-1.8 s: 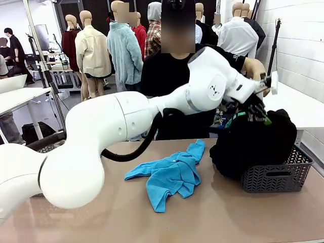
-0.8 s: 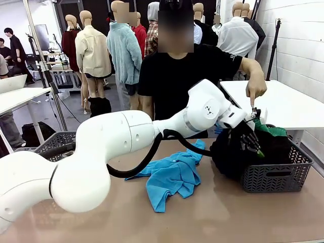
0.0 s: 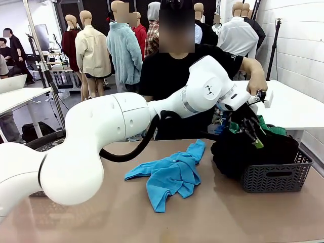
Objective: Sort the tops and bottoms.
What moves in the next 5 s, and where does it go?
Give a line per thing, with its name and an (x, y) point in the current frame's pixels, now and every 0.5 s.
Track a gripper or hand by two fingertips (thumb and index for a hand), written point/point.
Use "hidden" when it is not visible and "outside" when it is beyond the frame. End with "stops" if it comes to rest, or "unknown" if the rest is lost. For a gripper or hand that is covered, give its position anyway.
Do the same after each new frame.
hand on the right: (248, 93)/(253, 103) (238, 92)/(242, 96) outside outside outside outside outside outside outside outside outside
robot's left gripper: (262, 145)/(264, 134) (228, 116)/(226, 101) (195, 89)/(184, 76) (185, 76)/(170, 64) (184, 76)/(170, 64) (147, 63)/(130, 54) (119, 61)/(99, 59) (112, 79)/(92, 78) (111, 73)/(90, 72) (52, 85)/(28, 87) (19, 118)/outside

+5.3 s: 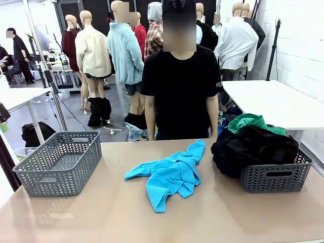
robot's left gripper: (6, 131)/outside outside outside stops
robot's right gripper: outside outside outside outside (258, 52)/(251, 68) (215, 90)/(206, 104) (214, 87)/(206, 101) (189, 118)/(182, 127) (176, 135)/(168, 144) (176, 149)/(166, 156) (177, 161)/(166, 166)

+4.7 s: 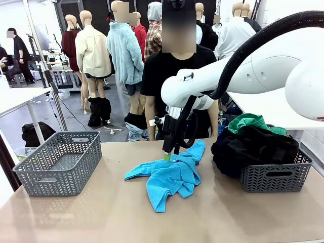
blue shirt: (172, 174) (172, 174) (172, 174) (173, 174) (174, 173) (178, 159) (181, 137) (182, 112) (182, 87) (183, 83) (183, 82)
hand on the left: outside outside outside outside outside outside outside outside (93, 101)/(85, 103) (86, 110)/(78, 118) (78, 115)/(71, 127)
robot's right gripper: (177, 155)/(167, 161) (178, 164)/(166, 171) (183, 164)/(171, 176) (182, 167)/(175, 174) (180, 170)/(178, 171) (185, 151)/(184, 153) (195, 90)/(194, 92) (188, 42)/(188, 43) (186, 41)/(185, 42) stops

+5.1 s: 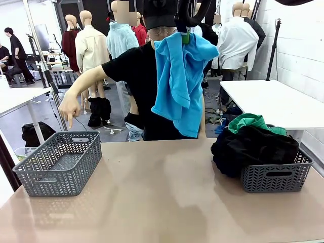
blue shirt: (183, 82) (183, 82) (172, 82) (113, 80) (91, 86) (85, 89) (84, 89) (69, 103) (50, 124) (62, 145) (61, 146)
hand on the left: (77, 116)/(70, 128) (76, 118)/(70, 129) (79, 113)/(72, 124) (80, 110)/(73, 120) (83, 109)/(77, 119) (85, 109)/(79, 119) (85, 109)/(79, 119) (85, 109)/(78, 120) stops
robot's right gripper: (186, 40)/(185, 42) (186, 40)/(185, 42) (180, 41)/(179, 43) (120, 42)/(118, 43) (84, 52)/(82, 53) (86, 52)/(84, 53) (85, 53)/(83, 54) (72, 66)/(71, 67) (61, 90)/(60, 91) (66, 123)/(65, 124) (66, 123)/(65, 124)

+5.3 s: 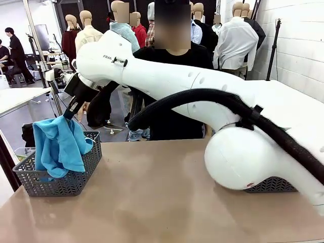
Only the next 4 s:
blue shirt: (61, 146) (56, 140) (60, 150) (61, 160) (60, 166) stops
hand on the left: (87, 111)/(79, 122) (87, 111)/(80, 122) (88, 112)/(80, 123) (89, 113)/(82, 124) (106, 116)/(100, 125) (130, 120)/(124, 126) outside outside outside
robot's right gripper: (66, 122)/(65, 123) (61, 111)/(59, 111) (68, 128)/(66, 128) (79, 130)/(68, 134) (97, 118)/(80, 125) (146, 87)/(127, 96) (158, 81)/(135, 85) (157, 86)/(135, 91) (157, 84)/(134, 89)

